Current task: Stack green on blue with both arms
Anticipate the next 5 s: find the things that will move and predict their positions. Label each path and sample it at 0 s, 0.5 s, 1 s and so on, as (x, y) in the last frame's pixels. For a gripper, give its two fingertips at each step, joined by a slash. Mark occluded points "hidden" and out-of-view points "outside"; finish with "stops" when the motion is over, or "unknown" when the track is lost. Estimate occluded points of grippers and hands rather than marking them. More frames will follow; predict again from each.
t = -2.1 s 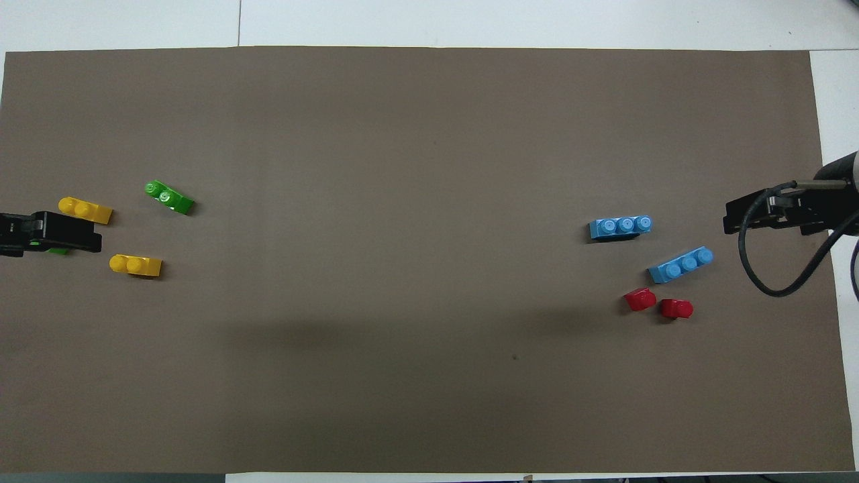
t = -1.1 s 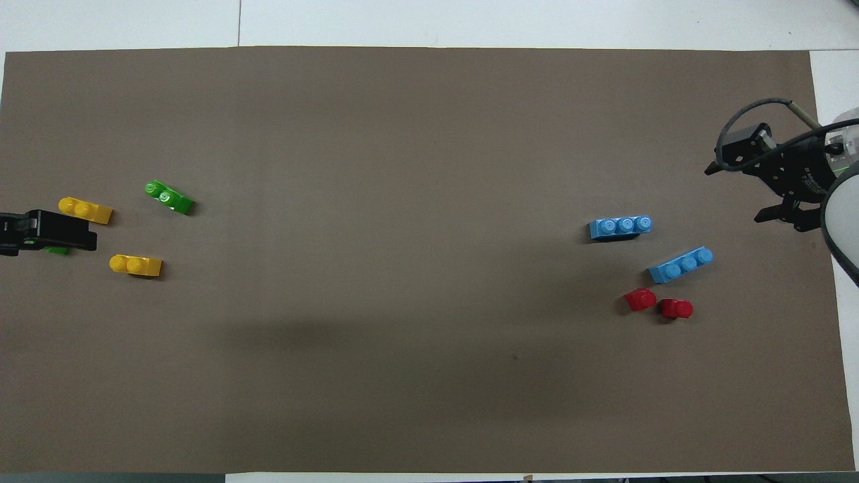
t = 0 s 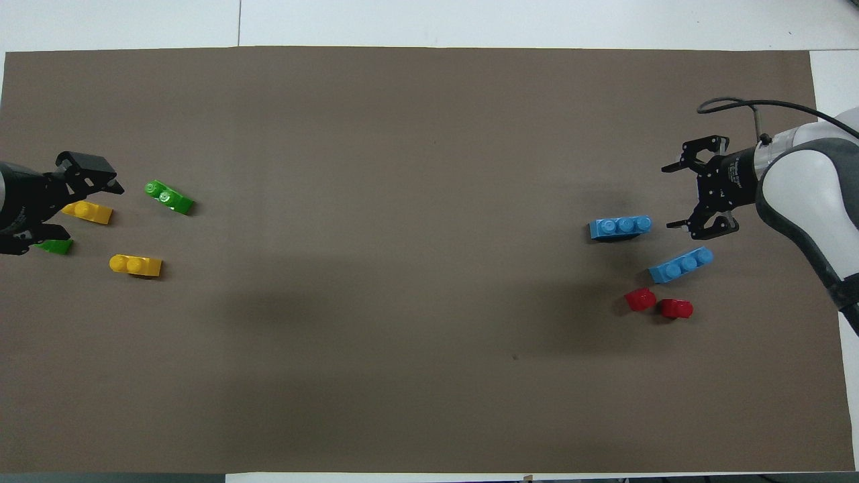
green brick: (169, 199) (169, 199) (169, 199) (169, 199) (169, 199) (169, 199) (169, 197) (179, 195) (209, 197) (299, 217) (345, 244)
long blue brick: (620, 228) (620, 228) (620, 228) (620, 228) (619, 226) (620, 224) (613, 204) (443, 208) (388, 251) (383, 255) (388, 262)
robot's left gripper: (112, 187)/(62, 230) (132, 175)/(94, 222) (144, 176)/(113, 221) (165, 174)/(140, 218) (158, 163)/(136, 205) (165, 167)/(144, 208) (163, 178)/(155, 194) (175, 179)/(167, 195) (198, 183)/(194, 202) (288, 208)/(287, 228) (331, 237)/(335, 256)
robot's right gripper: (669, 223)/(664, 172) (662, 235)/(655, 187) (650, 238)/(646, 192) (646, 241)/(642, 200) (642, 236)/(639, 207) (644, 225)/(642, 208) (586, 201)/(583, 183) (449, 226)/(447, 206) (411, 257)/(411, 239) (404, 262)/(405, 245) (408, 268)/(409, 250)

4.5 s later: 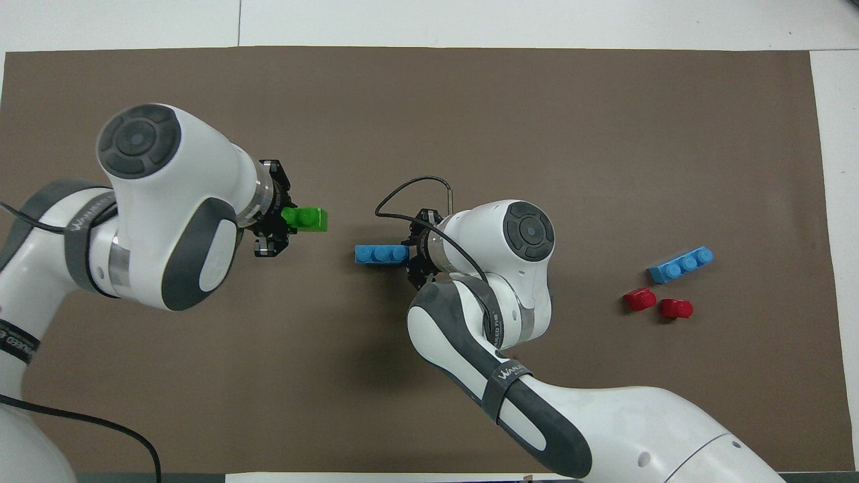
green brick: (305, 219) (347, 244) (363, 252) (372, 256) (378, 257) stops
robot's left gripper: (292, 209)/(292, 229) (333, 238)/(337, 257) (353, 249)/(356, 267) (362, 253)/(365, 271) (362, 251)/(365, 270) (361, 248)/(364, 266) (359, 243)/(362, 267) (334, 214)/(337, 264) (262, 187)/(256, 241) (189, 168)/(161, 218) (117, 183)/(58, 216)
robot's right gripper: (405, 262)/(405, 245) (408, 268)/(409, 250) (408, 266)/(409, 249) (409, 266)/(410, 249) (409, 265)/(410, 248) (409, 265)/(410, 248) (409, 264)/(410, 247) (433, 264)/(438, 222) (501, 235)/(497, 186) (648, 244)/(604, 209) (781, 245)/(716, 242)

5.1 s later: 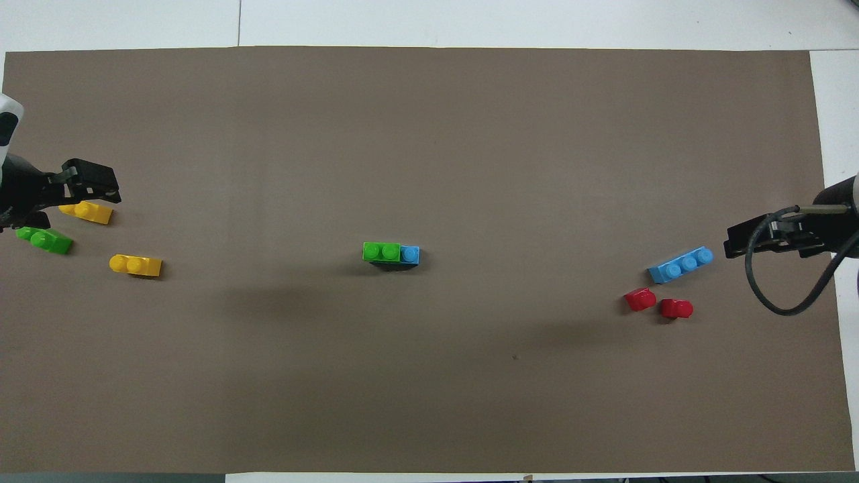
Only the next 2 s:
robot's left gripper: (111, 194)/(44, 219) (98, 224)/(22, 234) stops
robot's right gripper: (798, 249)/(729, 249) (820, 237)/(747, 237) (831, 235)/(756, 236) (832, 228)/(757, 230) (832, 216)/(757, 218)

